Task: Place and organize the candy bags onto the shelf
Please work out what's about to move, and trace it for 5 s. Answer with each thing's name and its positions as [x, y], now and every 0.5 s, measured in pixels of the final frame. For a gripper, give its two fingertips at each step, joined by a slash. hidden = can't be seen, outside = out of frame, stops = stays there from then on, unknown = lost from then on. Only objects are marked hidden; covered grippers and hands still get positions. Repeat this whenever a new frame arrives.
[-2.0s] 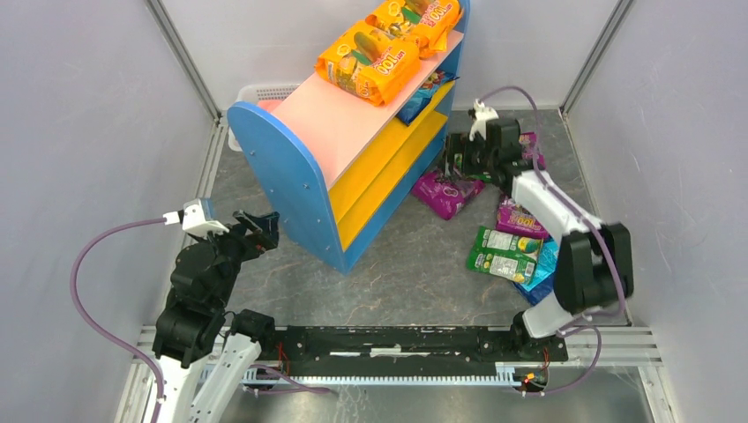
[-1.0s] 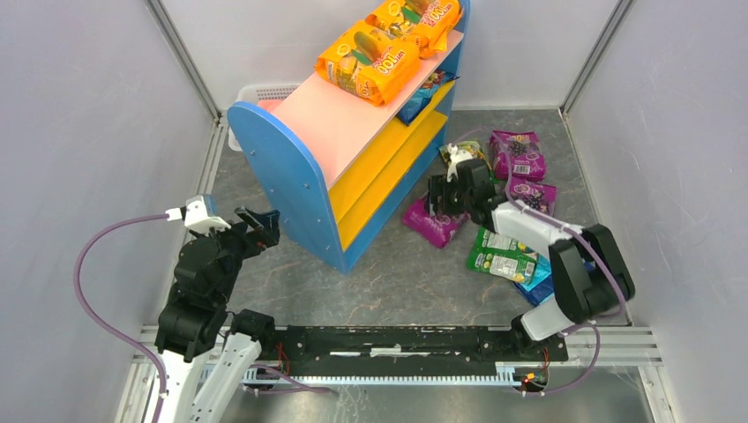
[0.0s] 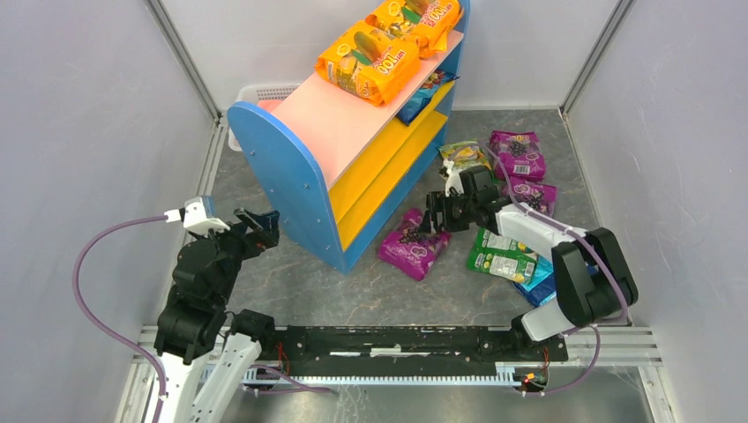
purple candy bag: [414, 244] [402, 260] [402, 261] [400, 260] [392, 259] [389, 258] [383, 257] [385, 252] [397, 242] [435, 205] [426, 164]
robot's right gripper: [419, 232]/[440, 229] [405, 272]/[426, 267] [428, 270]/[452, 270] [413, 268]/[434, 270] [404, 259]/[425, 262] [408, 266]/[428, 272] [386, 263]/[404, 270] [395, 255]/[401, 258] [408, 253]/[412, 255] [452, 225]/[457, 227] [435, 156]/[438, 158]

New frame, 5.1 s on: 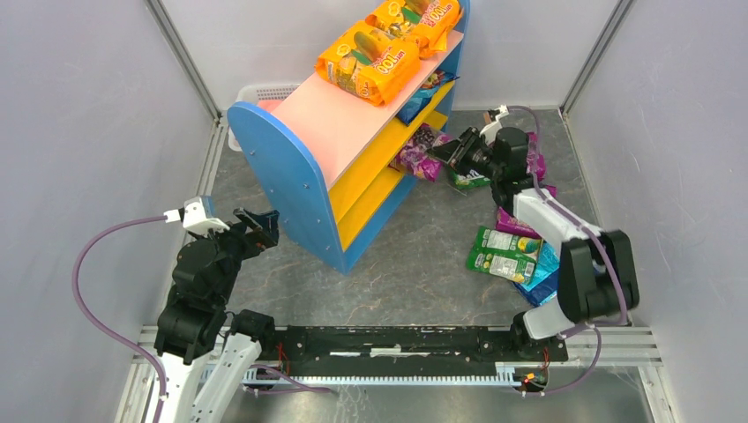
purple candy bag: [418, 152] [417, 140] [417, 128] [417, 122] stops
yellow-green Fox's candy bag: [466, 165] [466, 165] [466, 165] [466, 165] [466, 165] [466, 165] [466, 165] [462, 170] [455, 180] [448, 189] [442, 196]
robot's left gripper: [245, 221]/[276, 211] [244, 221]/[275, 210] [244, 221]/[274, 209] [241, 222]/[271, 210] [239, 223]/[271, 211] [240, 221]/[271, 209] [222, 227]/[254, 212] [220, 228]/[251, 211] stops
robot's right gripper: [428, 150]/[430, 153] [420, 111]/[422, 113] [420, 106]/[427, 114] [438, 163]/[452, 170] [450, 227]/[472, 234] [463, 192]/[477, 210] [470, 165]/[476, 186] [474, 166]/[477, 179] [472, 174]/[472, 174] [458, 180]/[458, 180] [455, 201]/[455, 201]

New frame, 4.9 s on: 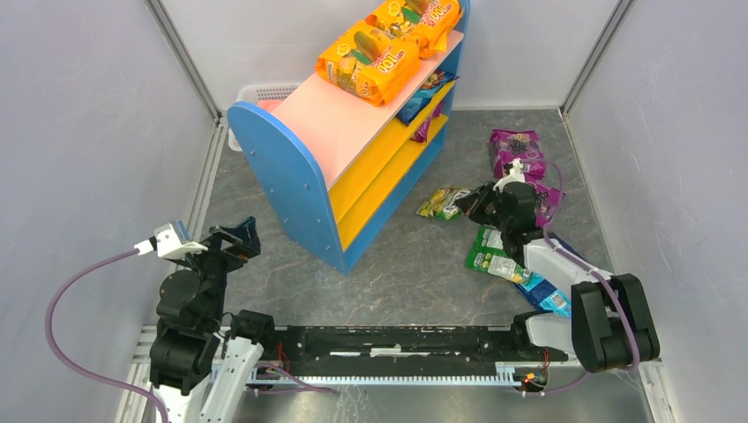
yellow-green Fox's candy bag: [445, 202] [430, 169] [418, 171] [420, 165] [421, 159] stops
robot's right gripper: [457, 202]/[457, 202] [436, 162]/[436, 162] [423, 167]/[423, 167] [432, 174]/[432, 174] [428, 156]/[428, 156] [424, 151]/[425, 152] [429, 165]/[444, 172] [470, 217]/[501, 216] [531, 234]/[564, 248] [524, 232]/[549, 242] [508, 240]/[530, 250]

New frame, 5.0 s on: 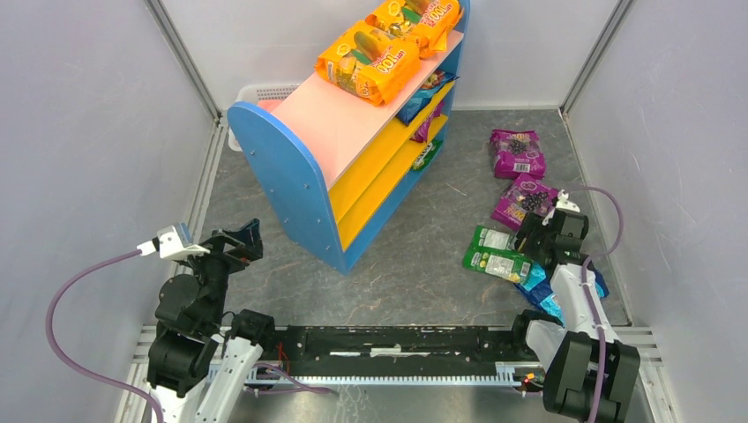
green candy bag with white labels: [499, 255] [455, 255] [448, 256] [428, 261] [423, 245] [419, 229] [400, 206] [391, 212] [391, 202] [391, 190] [392, 185]
robot's right gripper: [511, 241]/[534, 251] [471, 245]/[490, 251] [464, 246]/[477, 251] [446, 259]/[454, 261] [445, 267]/[445, 267] [436, 225]/[436, 225] [414, 192]/[414, 192] [407, 206]/[407, 206] [402, 179]/[402, 179] [402, 180]/[402, 180] [406, 181]/[415, 187]

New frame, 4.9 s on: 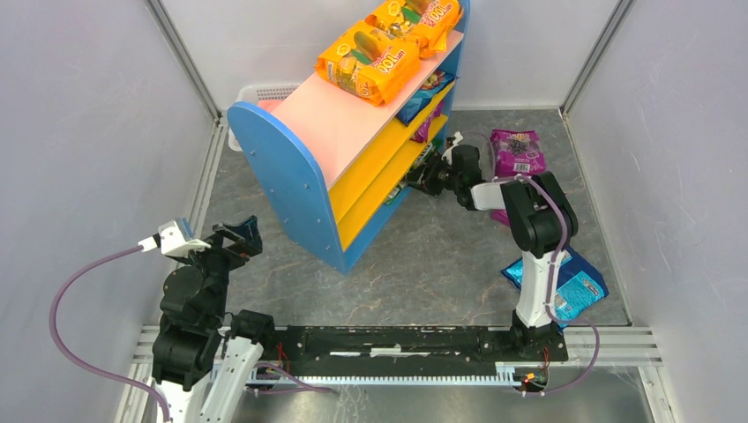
purple candy bag: [527, 206] [527, 206] [527, 206] [527, 206] [519, 208] [453, 219] [427, 223] [421, 231] [417, 238] [416, 240] [414, 248]
robot's right gripper: [404, 179]/[410, 184] [437, 241]/[455, 241] [470, 203]/[504, 201] [516, 202]/[550, 207] [514, 210]/[539, 219] [434, 233]/[458, 231] [448, 194]/[474, 195] [426, 206]/[445, 207] [431, 243]/[452, 244] [423, 234]/[440, 237] [425, 246]/[433, 250]

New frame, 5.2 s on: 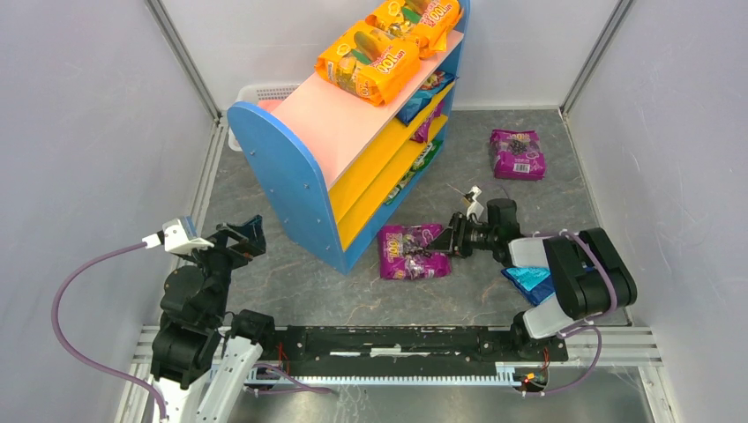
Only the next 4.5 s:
purple candy bag: [414, 251] [420, 254] [421, 242] [410, 191] [401, 170] [396, 161] stops
robot's right gripper: [426, 249]/[433, 253] [431, 249]/[435, 251] [434, 237]/[436, 239] [430, 179]/[431, 181] [406, 168]/[406, 170] [396, 148]/[397, 149] [397, 144]/[397, 147] [406, 162]/[415, 170] [449, 237]/[472, 239] [468, 200]/[499, 204]

